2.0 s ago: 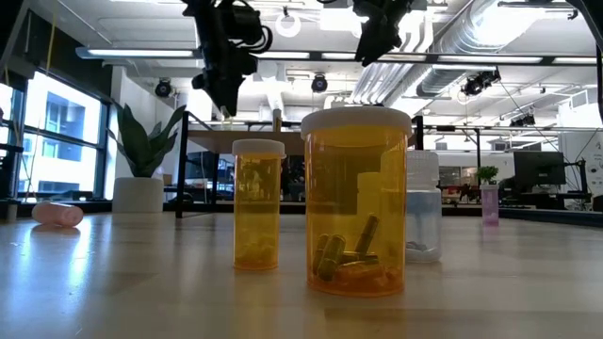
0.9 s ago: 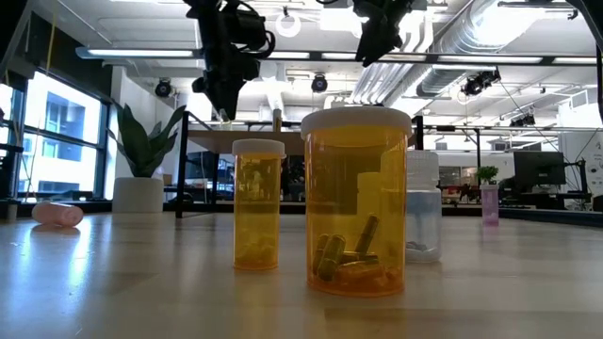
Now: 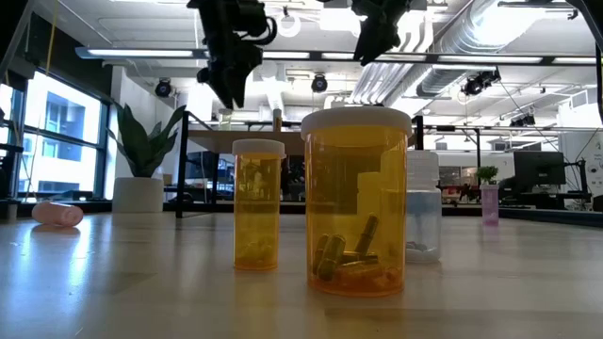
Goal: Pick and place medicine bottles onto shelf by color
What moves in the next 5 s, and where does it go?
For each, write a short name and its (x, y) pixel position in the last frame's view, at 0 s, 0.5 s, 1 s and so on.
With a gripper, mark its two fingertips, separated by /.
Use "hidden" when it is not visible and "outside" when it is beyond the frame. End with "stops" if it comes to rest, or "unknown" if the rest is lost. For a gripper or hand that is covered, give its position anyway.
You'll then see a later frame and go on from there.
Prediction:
robot's left gripper: (231, 109)/(239, 106) (236, 80)/(244, 74) (231, 74)/(241, 63) (214, 83)/(223, 70) (199, 66)/(203, 47) (199, 59)/(199, 39) stops
robot's right gripper: (355, 61)/(361, 66) (359, 62)/(365, 68) (367, 49)/(370, 60) (382, 44)/(387, 59) (389, 38)/(397, 59) (387, 43)/(400, 66) (389, 60)/(402, 83) (384, 101)/(385, 116) (372, 150)/(374, 157) (367, 196)/(371, 196) (365, 196)/(369, 197)

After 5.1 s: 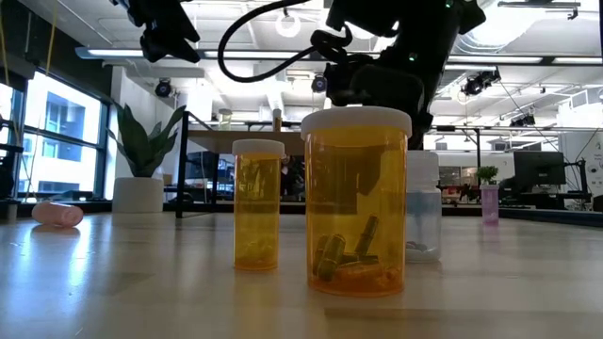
white medicine bottle: (373, 203) (361, 188) (327, 138) (308, 93) (312, 73) (315, 74) (316, 73) (327, 79) (351, 93) (367, 101) hidden
robot's left gripper: (198, 60)/(197, 42) (198, 60)/(197, 42) (196, 62)/(196, 43) (197, 61)/(197, 43) (198, 65)/(200, 49) (207, 61)/(212, 49) (205, 62)/(213, 54) stops
robot's right gripper: (366, 196)/(369, 197) (351, 175)/(357, 179) (319, 131)/(326, 137) (301, 83)/(308, 90) (304, 60)/(310, 66) (309, 70)/(315, 74) (309, 65)/(316, 68) (320, 68)/(325, 71) (348, 88)/(353, 91) (359, 102)/(363, 106) (358, 120)/(362, 123)

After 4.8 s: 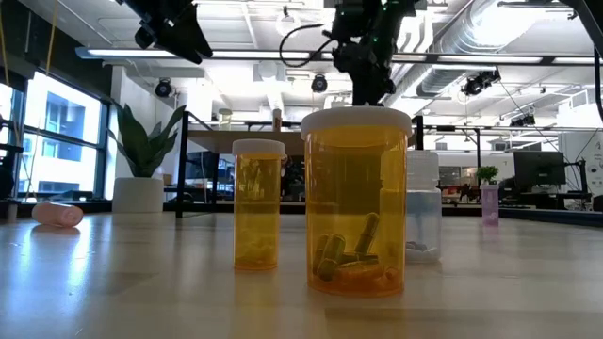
robot's left gripper: (202, 62)/(211, 57) (202, 62)/(211, 57) (205, 62)/(213, 55) (206, 62)/(213, 54) (209, 59)/(214, 49) (212, 32)/(214, 18) (205, 27)/(202, 8) (202, 22)/outside (199, 16)/outside stops
robot's right gripper: (355, 115)/(360, 119) (358, 120)/(364, 124) (353, 117)/(362, 123) (342, 87)/(354, 95) (341, 52)/(352, 63) (345, 55)/(355, 72) (372, 6)/(371, 53) outside/(392, 14) outside/(377, 18) (394, 36)/(338, 90) (392, 119)/(333, 152)

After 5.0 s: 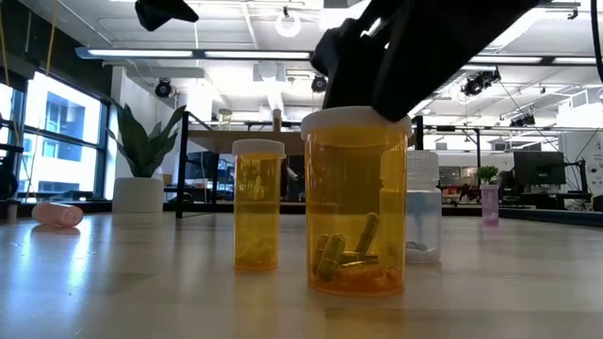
large amber pill bottle: (356, 201) (356, 149) (356, 97) (356, 45) (293, 56) (259, 54) (267, 59) (294, 70) (319, 89) (321, 111) (323, 118)
robot's left gripper: (197, 19)/outside (195, 20)/outside (186, 31)/(183, 8) (186, 31)/(184, 8) (188, 31)/(183, 10) (176, 38)/(176, 26) (180, 41)/(186, 34) (194, 39)/(203, 34) (203, 50)/(213, 46) stops
robot's right gripper: (392, 119)/(333, 152) (379, 150)/(337, 175) (396, 120)/(355, 157) outside/(337, 37) (280, 16)/(285, 50) (246, 26)/(257, 49) (257, 41)/(267, 54) (287, 58)/(297, 67) (315, 80)/(326, 86) (313, 102)/(324, 108) (316, 116)/(326, 122)

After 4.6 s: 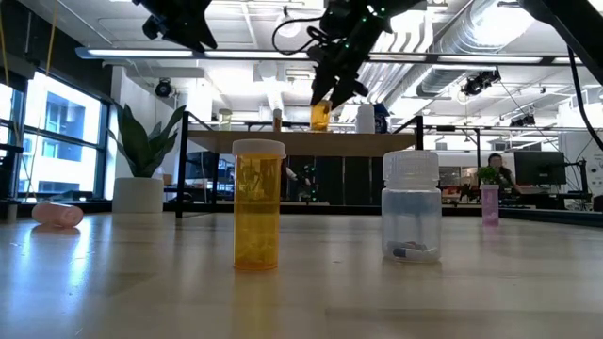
robot's left gripper: (205, 51)/(216, 48) (205, 51)/(216, 48) (205, 51)/(216, 48) (211, 51)/(220, 45) (195, 51)/(207, 42) (179, 52)/(189, 37) (160, 42)/(162, 18) (131, 12)/outside (56, 36)/(3, 0) outside outside
robot's right gripper: (313, 106)/(323, 112) (317, 117)/(328, 123) (319, 118)/(330, 124) (314, 108)/(327, 116) (312, 88)/(325, 96) (310, 66)/(324, 77) (306, 45)/(319, 58) (305, 36)/(318, 52) (306, 30)/(318, 48) (303, 24)/(316, 43) (304, 23)/(317, 43)

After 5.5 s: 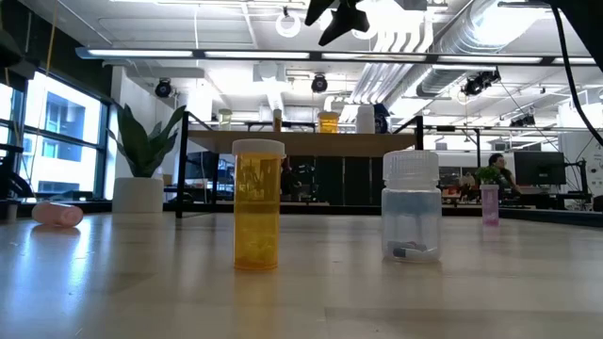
slim amber pill bottle: hidden hidden hidden hidden (190, 35) (205, 57) (221, 79) (233, 99) (231, 108) (228, 118) (227, 121)
robot's left gripper: outside outside outside (105, 44)/(89, 21) (200, 31)/(200, 21) (205, 39)/(210, 37) (221, 62)/(227, 60) (233, 99)/(239, 96) (237, 121)/(243, 118) (224, 126)/(230, 125) (224, 126)/(230, 125)
robot's right gripper: (308, 25)/(320, 45) (311, 30)/(323, 47) (312, 31)/(325, 48) (316, 34)/(328, 50) (317, 36)/(328, 51) (317, 40)/(328, 53) (326, 55)/(337, 64) (338, 69)/(350, 75) stops

